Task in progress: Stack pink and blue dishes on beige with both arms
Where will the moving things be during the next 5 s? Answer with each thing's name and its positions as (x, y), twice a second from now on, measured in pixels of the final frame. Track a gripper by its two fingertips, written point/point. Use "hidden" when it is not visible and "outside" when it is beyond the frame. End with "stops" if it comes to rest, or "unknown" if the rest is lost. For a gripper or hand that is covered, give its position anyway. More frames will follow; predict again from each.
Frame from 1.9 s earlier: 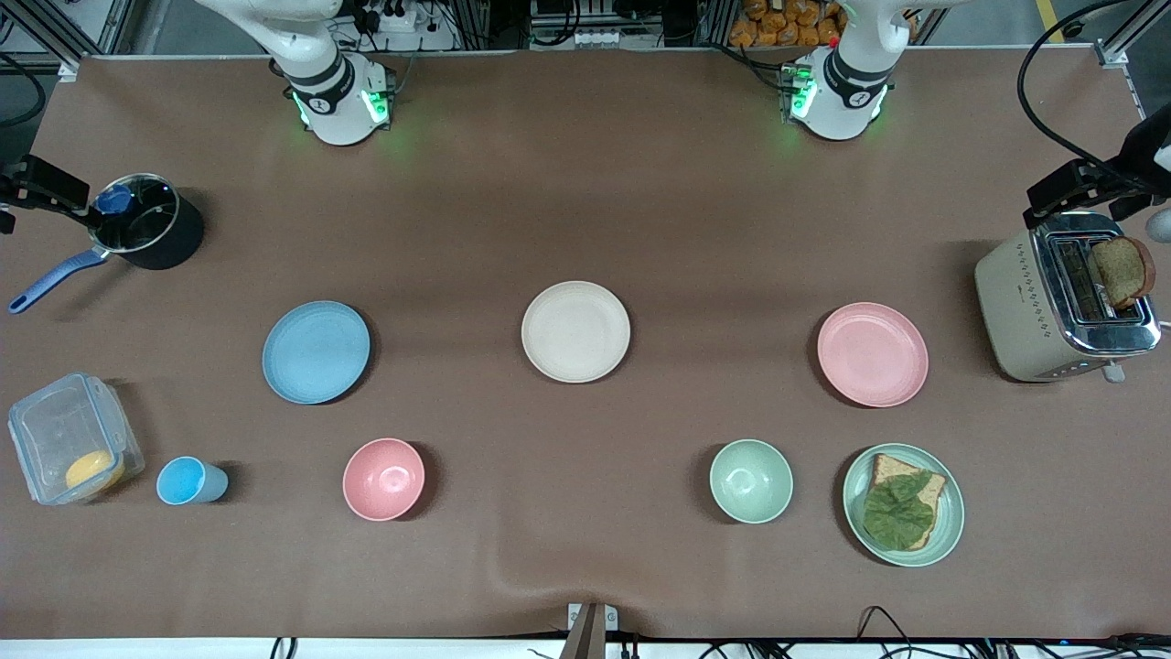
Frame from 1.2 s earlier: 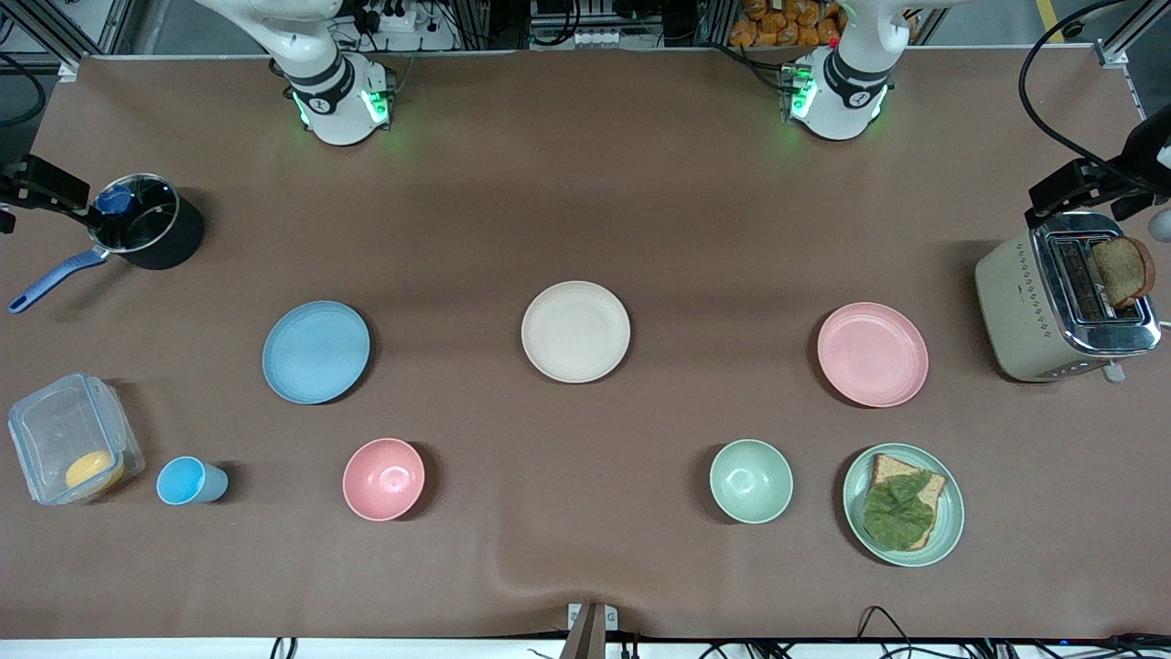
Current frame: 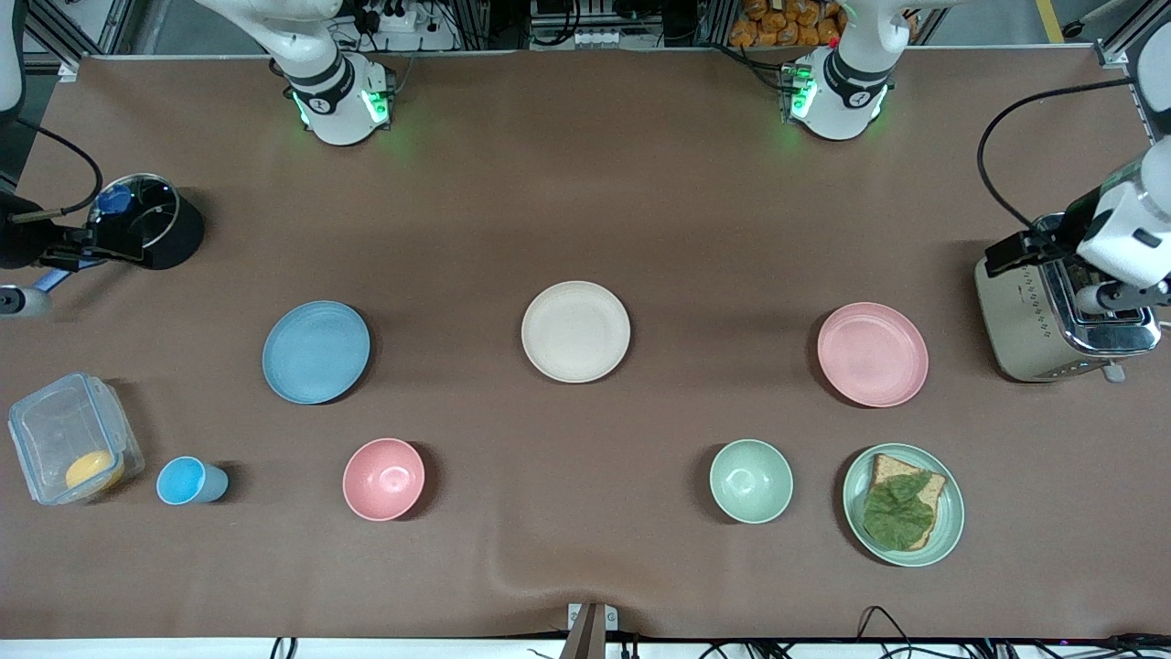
pink plate: (873, 353) (873, 353) (873, 353) (873, 353) (873, 353) (873, 354) (874, 361) (880, 376) (885, 378) (887, 377) (869, 375)
robot's left gripper: (991, 272)/(1060, 261) (962, 313)/(1020, 300) (943, 347)/(992, 334) (930, 362)/(974, 348) (909, 364)/(945, 352) (910, 362)/(934, 354) (917, 361)/(924, 358) (921, 363)/(924, 362) (933, 369)/(935, 368) (947, 358)/(949, 358) (923, 356)/(926, 356)
robot's right gripper: (81, 265)/(149, 260) (87, 275)/(154, 271) (117, 314)/(179, 310) (160, 372)/(214, 371) (215, 374)/(258, 377) (248, 348)/(288, 351) (260, 334)/(298, 337) (278, 339)/(287, 340) (277, 344)/(279, 344) (277, 346)/(278, 346) (268, 341)/(270, 341)

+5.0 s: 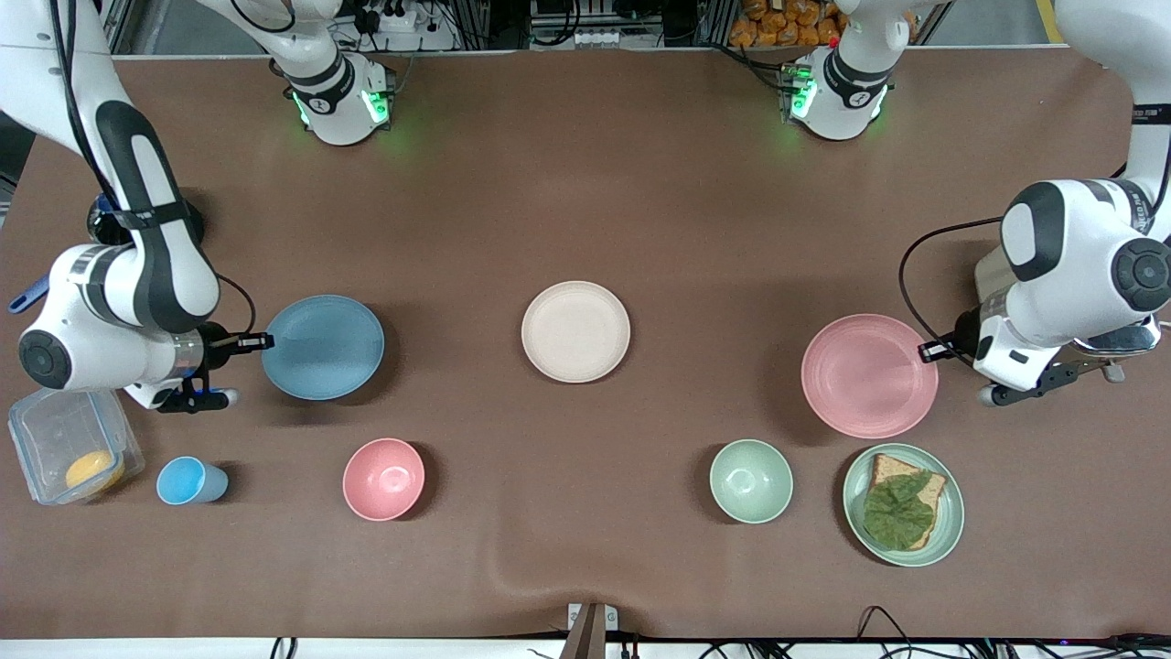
blue plate: (322, 348) (323, 335) (368, 331) (402, 326) (411, 310) (374, 308) (364, 308) (364, 307) (364, 306) (365, 306) (389, 307)
pink plate: (869, 375) (842, 377) (821, 378) (793, 378) (732, 372) (635, 338) (587, 321) (581, 323) stops
robot's left gripper: (924, 356)/(926, 356) (898, 355)/(900, 354) (871, 354)/(873, 353) (851, 352)/(853, 351) (787, 342)/(789, 341) (673, 307)/(676, 306) (630, 293)/(632, 292) (621, 291)/(622, 290) (616, 298)/(618, 297) (613, 303)/(623, 298) (635, 329)/(672, 304)
robot's right gripper: (268, 341)/(270, 341) (264, 329)/(267, 328) (303, 317)/(305, 316) (349, 307)/(350, 307) (355, 286)/(357, 286) (311, 283)/(313, 283) (306, 284)/(308, 284) (304, 285)/(306, 285) (304, 284)/(306, 284) (306, 283)/(308, 283) (327, 288)/(329, 288)

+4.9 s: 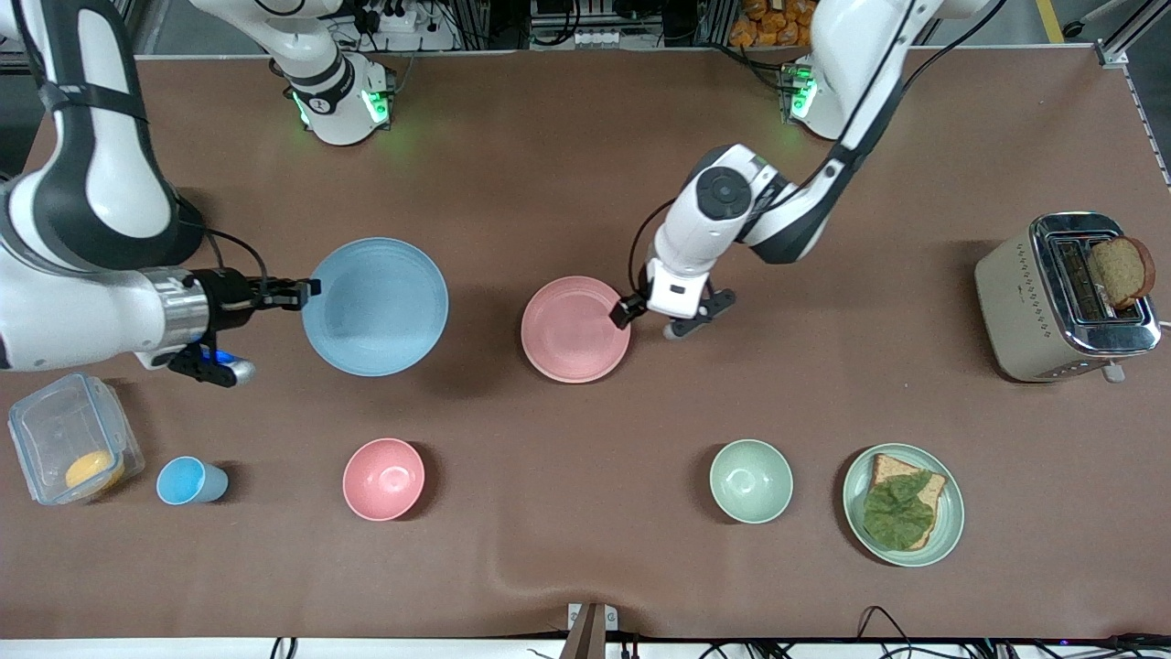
blue plate: (375, 306) (456, 313) (538, 321) (568, 327) (576, 328) stops
robot's left gripper: (621, 324)/(654, 304) (743, 323)/(785, 292) (902, 301)/(959, 276) (990, 266)/(1056, 250) (1100, 224)/outside (1069, 232)/(1150, 230) (1061, 245)/(1143, 246) (1081, 248)/(1162, 246) (1061, 253)/(1138, 245) (1034, 254)/(1113, 247) (1028, 246)/(1108, 239)
robot's right gripper: (317, 284)/(319, 285) (408, 296)/(410, 296) (494, 295)/(496, 295) (523, 303)/(524, 303) (526, 303)/(528, 304) (531, 302)/(540, 304) (474, 299)/(518, 313) (321, 325)/(371, 328) (148, 298)/(209, 293) (45, 249)/(115, 241) (62, 244)/(137, 242)

